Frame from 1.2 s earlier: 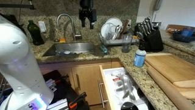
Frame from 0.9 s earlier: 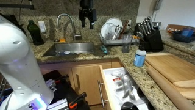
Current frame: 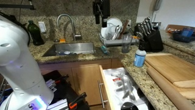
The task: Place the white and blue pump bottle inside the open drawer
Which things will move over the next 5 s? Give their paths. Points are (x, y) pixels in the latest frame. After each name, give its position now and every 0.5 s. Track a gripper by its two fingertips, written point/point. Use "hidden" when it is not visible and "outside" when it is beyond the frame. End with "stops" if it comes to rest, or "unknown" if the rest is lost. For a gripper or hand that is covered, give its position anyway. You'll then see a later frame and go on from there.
gripper: (105, 27)/(98, 24) (110, 25)/(104, 22) (142, 14)/(137, 11) (142, 20)/(140, 16) (143, 32)/(147, 27) (146, 37)/(150, 33) (146, 45)/(151, 41) (147, 46)/(150, 41) (144, 47)/(147, 42) (140, 47)/(143, 42) (140, 48)/(142, 45)

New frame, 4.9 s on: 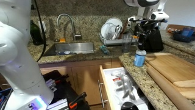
white and blue pump bottle: (140, 57) (140, 57) (140, 58) (135, 57) (130, 57) (125, 58) (119, 67) (115, 74) (118, 74) (121, 74) (121, 74)
wooden drawer with white interior: (121, 90) (121, 90) (121, 90) (121, 90) (121, 90) (121, 90) (121, 90) (122, 90) (124, 90) stops
gripper: (140, 48)/(142, 45) (140, 49)/(141, 48) (141, 49)/(142, 48) (137, 44)/(138, 43) (128, 45)/(129, 45) (126, 47)/(127, 46) (116, 57)/(117, 56) (116, 65)/(118, 64) (119, 65)/(121, 64) (116, 65)/(121, 62) (118, 56)/(124, 53)

